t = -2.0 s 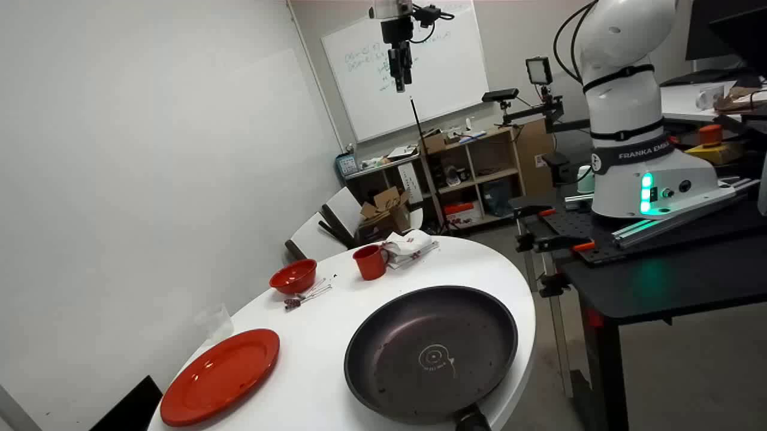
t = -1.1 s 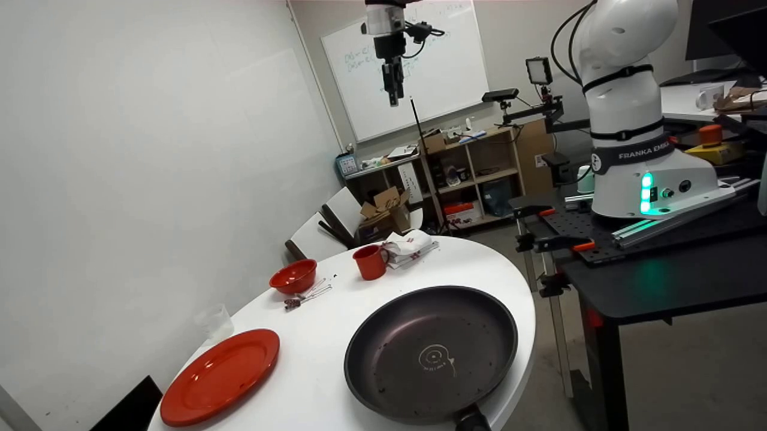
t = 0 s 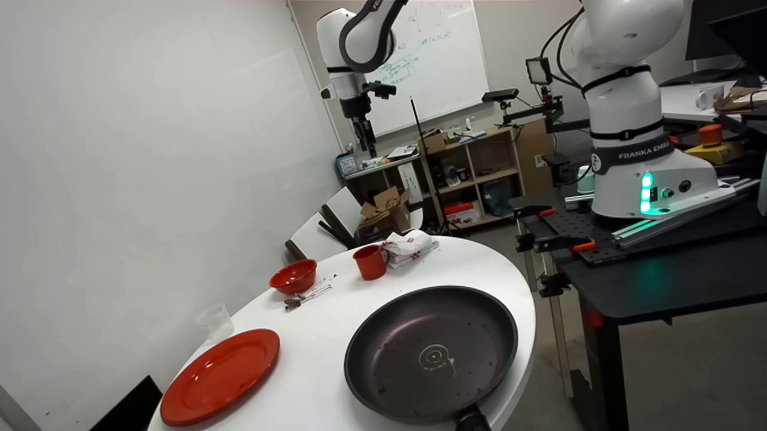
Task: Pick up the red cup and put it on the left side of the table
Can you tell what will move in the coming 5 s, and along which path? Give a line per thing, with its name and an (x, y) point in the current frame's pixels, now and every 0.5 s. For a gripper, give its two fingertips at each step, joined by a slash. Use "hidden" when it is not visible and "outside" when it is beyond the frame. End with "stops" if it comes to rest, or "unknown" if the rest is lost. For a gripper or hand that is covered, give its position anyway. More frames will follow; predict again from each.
gripper: (365, 150)/(373, 158) (347, 171)/(360, 179) (340, 196)/(354, 201) (342, 217)/(355, 221) (349, 235)/(361, 239) (358, 246)/(369, 250) (364, 253)/(375, 257) (365, 259)/(375, 263) (367, 264)/(374, 267) (367, 266)/(369, 267) (360, 259)/(361, 260)

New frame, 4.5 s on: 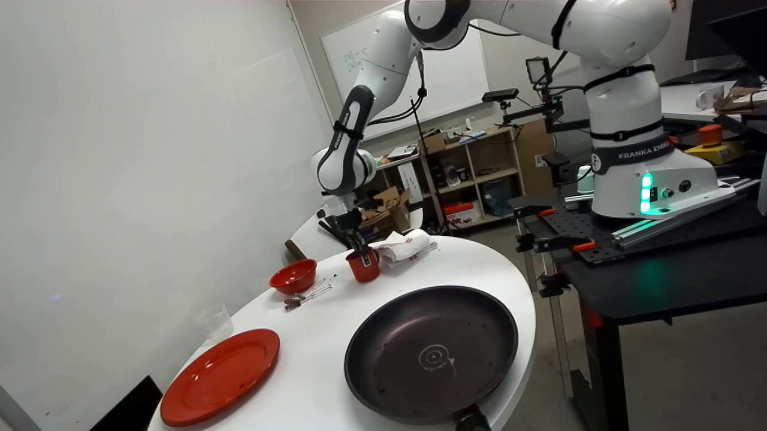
red cup: (363, 265) (357, 261) (350, 258) (341, 255) (329, 253) (318, 257) (307, 268) (300, 285) (297, 305) (295, 319) (297, 330)
gripper: (367, 266)/(368, 266) (359, 259)/(360, 259) (354, 257)/(355, 258) (349, 255)/(350, 256) (337, 254)/(338, 254) (326, 258)/(328, 258) (316, 267)/(317, 268) (310, 286)/(312, 286) (308, 306)/(310, 306) (307, 319)/(308, 320) (306, 332)/(308, 332)

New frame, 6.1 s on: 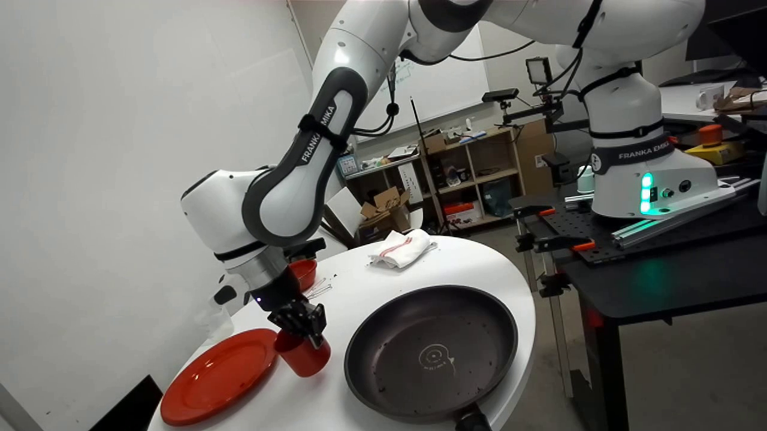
red cup: (303, 350) (311, 358) stops
gripper: (317, 345)/(319, 345) (326, 353)/(328, 353) (329, 354)/(331, 354) (328, 354)/(331, 353) (316, 353)/(335, 351) (304, 351)/(339, 347) (300, 349)/(335, 345) (287, 338)/(322, 335) (277, 317)/(316, 315) (274, 279)/(314, 279) (268, 247)/(299, 253)

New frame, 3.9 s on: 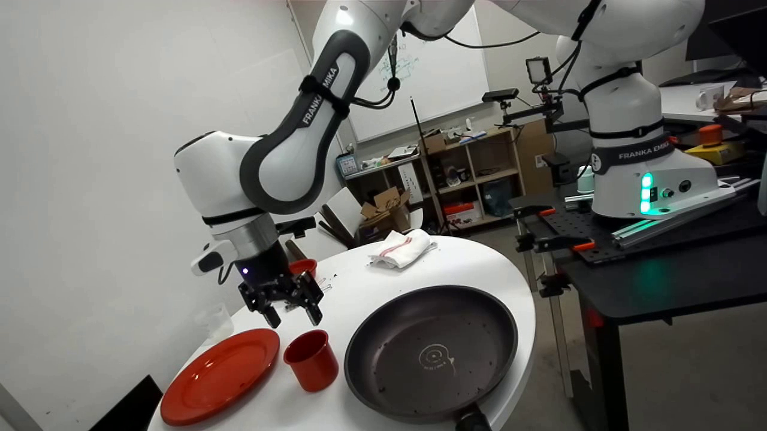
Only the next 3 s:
gripper: (278, 325)/(316, 323) (276, 289)/(317, 288) (268, 255)/(302, 260) (275, 227)/(299, 235) (300, 206)/(317, 214) (325, 190)/(338, 197) (358, 186)/(367, 191)

